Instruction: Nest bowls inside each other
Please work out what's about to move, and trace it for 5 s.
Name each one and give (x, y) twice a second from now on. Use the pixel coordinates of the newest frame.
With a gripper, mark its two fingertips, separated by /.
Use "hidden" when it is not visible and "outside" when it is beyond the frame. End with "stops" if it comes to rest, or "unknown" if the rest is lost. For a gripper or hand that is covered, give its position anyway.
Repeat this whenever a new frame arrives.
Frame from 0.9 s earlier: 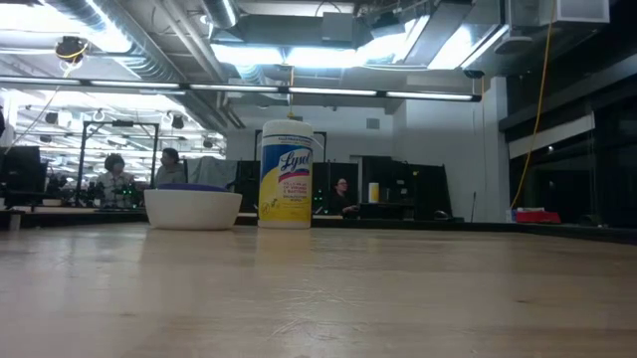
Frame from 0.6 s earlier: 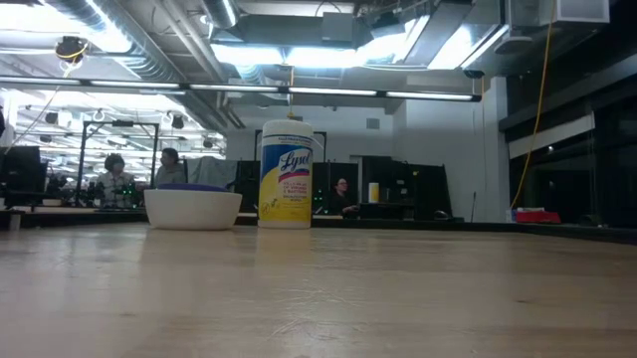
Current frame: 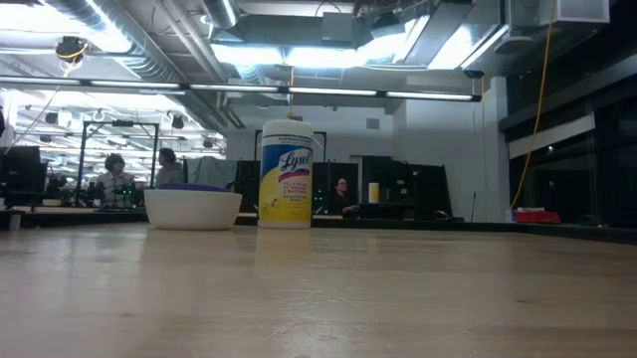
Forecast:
green bowl: hidden (538, 30) (424, 12) (313, 37) (288, 58) (286, 51) (284, 42) (276, 45) (238, 54) (213, 100) (201, 158)
robot's left gripper: outside outside outside outside outside outside (256, 28)/(265, 29) (251, 32)/(251, 32) (222, 35)/(222, 35) (180, 98)/(180, 98) (180, 154)/(180, 154)
robot's right gripper: outside outside outside (313, 68)/(313, 68) (306, 65)/(306, 65) (306, 62)/(306, 62) (303, 48)/(303, 48) (292, 37)/(296, 40) outside/(273, 10) outside outside

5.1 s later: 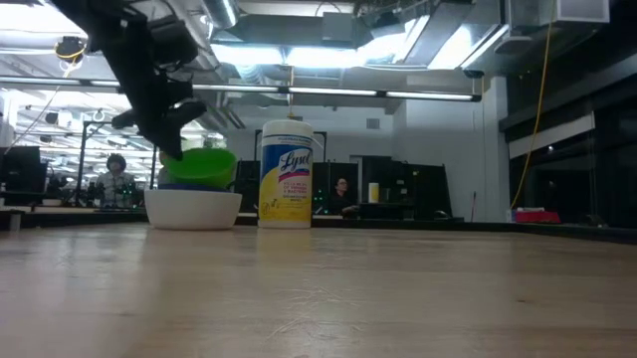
green bowl: (198, 169) (199, 183) (200, 198) stops
robot's left gripper: (180, 158)/(180, 158) (171, 179)/(171, 179) (188, 153)/(199, 150) (180, 1)/outside (161, 52)/(159, 43) (179, 84)/(180, 80) (174, 97)/(174, 96) (173, 104)/(174, 101) stops
robot's right gripper: outside outside outside outside outside/(466, 18) (483, 106)/(480, 113) (488, 125)/(484, 129) (484, 121)/(482, 124) stops

